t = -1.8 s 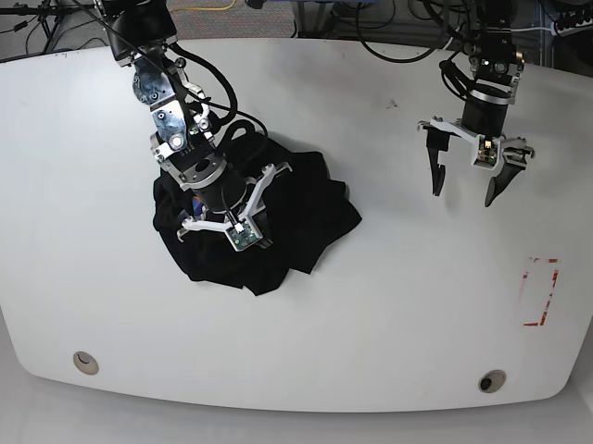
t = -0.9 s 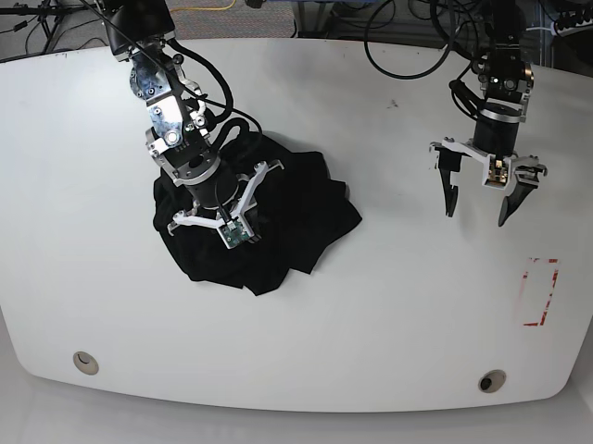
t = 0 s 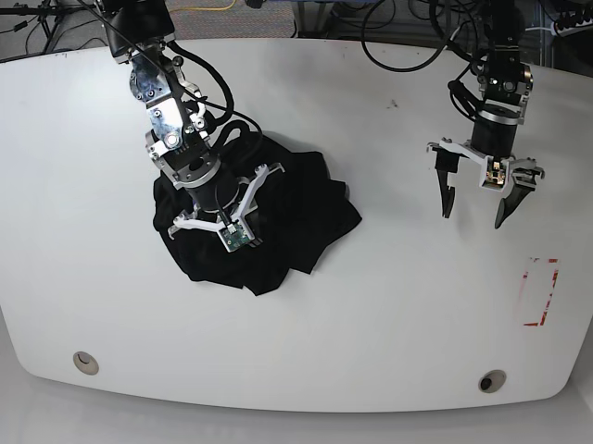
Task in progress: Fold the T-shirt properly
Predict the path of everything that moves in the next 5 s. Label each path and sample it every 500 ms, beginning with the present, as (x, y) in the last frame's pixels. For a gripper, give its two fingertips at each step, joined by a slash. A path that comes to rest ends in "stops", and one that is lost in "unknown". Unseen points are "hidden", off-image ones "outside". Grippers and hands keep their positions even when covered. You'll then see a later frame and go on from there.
robot's left gripper: (496, 226)/(451, 217) (496, 226)/(451, 217) (496, 226)/(451, 217) (495, 226)/(451, 217) (495, 226)/(451, 217) (495, 226)/(451, 217) (495, 227)/(451, 218) (494, 228)/(450, 219) (474, 234)/(431, 224) (436, 243)/(388, 232) (381, 243)/(335, 227)
robot's right gripper: (255, 244)/(254, 245) (262, 254)/(240, 264) (264, 257)/(231, 271) (260, 252)/(229, 265) (255, 252)/(227, 263) (238, 259)/(229, 263) (238, 261)/(237, 262) (236, 278)/(235, 278) (219, 275)/(218, 276) (217, 269)/(217, 269) (215, 268)/(214, 269)

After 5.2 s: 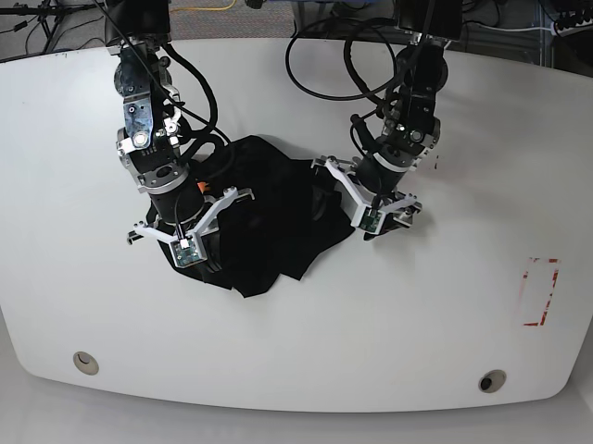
black printed T-shirt: (248, 216) (248, 216) (248, 216) (249, 219) (260, 229) (273, 249) (302, 287) (346, 337) (376, 371) (382, 391) (354, 385)
robot's left gripper: (365, 239)/(320, 221) (352, 229)/(310, 212) (327, 220)/(311, 213) (326, 219)/(322, 217) (373, 257)/(369, 255) (396, 307)/(392, 305) (472, 386)/(466, 386) outside outside outside outside
robot's right gripper: (215, 268)/(214, 269) (216, 268)/(215, 269) (215, 268)/(215, 269) (194, 275)/(193, 275) (167, 296)/(166, 296) (158, 339)/(157, 340) (165, 408)/(164, 408) outside outside outside outside

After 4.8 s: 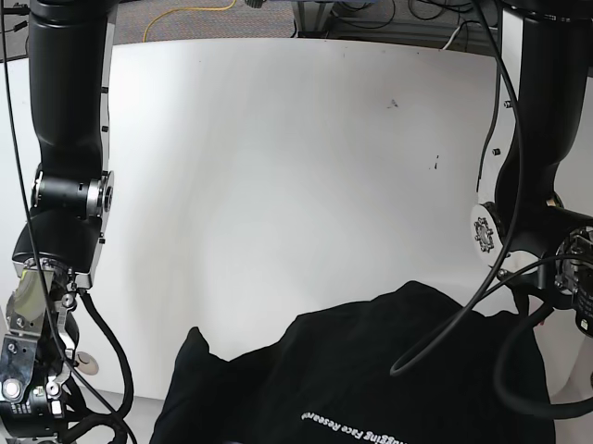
black printed T-shirt: (375, 396) (322, 368) (313, 322) (313, 282) (314, 247) (323, 232) (322, 224) (318, 213) stops
robot's left gripper: outside outside (478, 391)/(473, 390) (444, 286)/(439, 284) (451, 189)/(447, 187) (462, 146)/(458, 144) (479, 144)/(441, 128) (492, 165)/(453, 151) (527, 225)/(487, 220) (554, 259)/(520, 265) (525, 276)/(496, 285)
robot's right gripper: outside outside (135, 372)/(134, 372) (134, 298)/(133, 298) (138, 256)/(137, 256) (143, 236)/(142, 236) (153, 221)/(152, 221) (154, 220)/(153, 220) (154, 217)/(153, 217) (153, 217)/(153, 217) (154, 222)/(153, 222)

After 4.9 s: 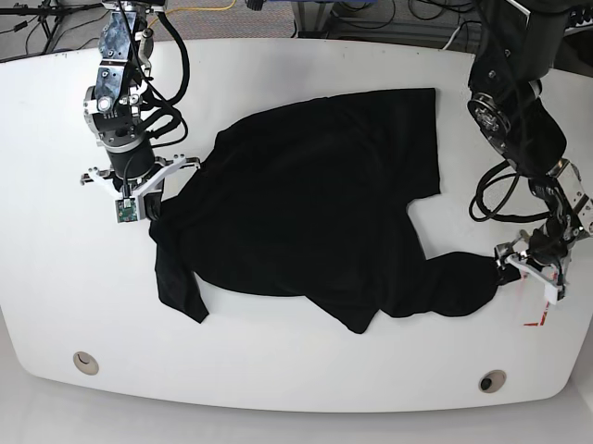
black printed T-shirt: (318, 213) (318, 213) (318, 213) (318, 213) (318, 213) (318, 213) (315, 213) (309, 213) (290, 217) (280, 237) (322, 263)
robot's left gripper: (530, 275)/(500, 283) (526, 266)/(499, 280) (524, 262)/(498, 275) (499, 273)/(472, 284) (497, 274)/(474, 285) (498, 277)/(496, 278) (500, 280)/(499, 281) (513, 279)/(513, 279) (526, 309)/(525, 309) (537, 352)/(536, 352) (569, 408)/(568, 408)
robot's right gripper: (154, 219)/(154, 219) (154, 222)/(153, 222) (154, 222)/(153, 222) (155, 222)/(154, 222) (155, 222)/(154, 222) (155, 222)/(154, 222) (155, 222)/(154, 222) (138, 230)/(137, 230) (110, 265)/(109, 265) (85, 317)/(84, 317) (52, 380)/(51, 380)

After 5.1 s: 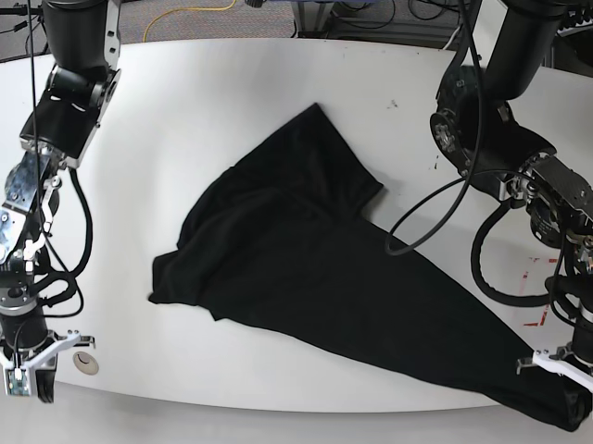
black printed T-shirt: (334, 268) (371, 263) (373, 259) (376, 254) (376, 253) (376, 253) (376, 253) (376, 253) (376, 253) (365, 241) (349, 228)
robot's left gripper: (575, 421)/(574, 421) (565, 412)/(563, 412) (583, 364)/(582, 365) outside outside outside outside outside outside outside (585, 277)/(584, 277)
robot's right gripper: (47, 398)/(46, 398) (59, 407)/(58, 407) (122, 347)/(118, 348) (204, 293)/(175, 295) (234, 266)/(209, 266) (247, 253)/(226, 248) (251, 256)/(231, 251) (262, 258)/(243, 252) (256, 248)/(254, 247) (236, 226)/(235, 226) (193, 230)/(191, 230)

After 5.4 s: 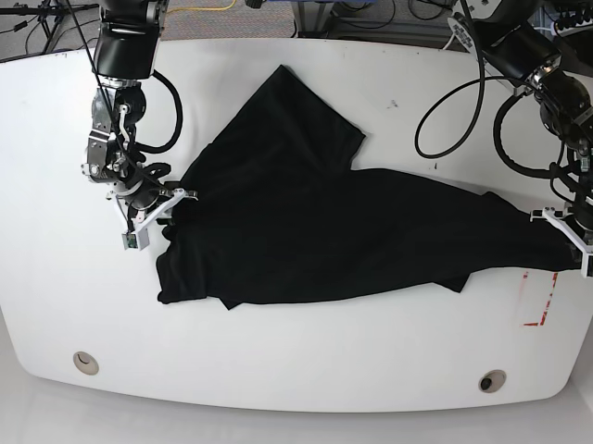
black printed T-shirt: (324, 215) (324, 215) (324, 215) (324, 215) (324, 215) (321, 214) (307, 205) (287, 217) (291, 273) (300, 339) (310, 405)
robot's left gripper: (579, 262)/(578, 262) (578, 260)/(577, 260) (578, 261)/(577, 261) (577, 261)/(576, 261) (578, 261)/(577, 261) (577, 259)/(576, 259) (538, 228)/(537, 227) (487, 282)/(486, 282) (510, 378)/(508, 378) outside outside
robot's right gripper: (183, 225)/(171, 225) (193, 222)/(170, 218) (199, 201)/(179, 193) (209, 199)/(191, 191) (222, 197)/(211, 193) (206, 194)/(206, 194) (188, 188)/(188, 188) (151, 230)/(151, 230) (109, 294)/(108, 294) (71, 397)/(71, 397) outside

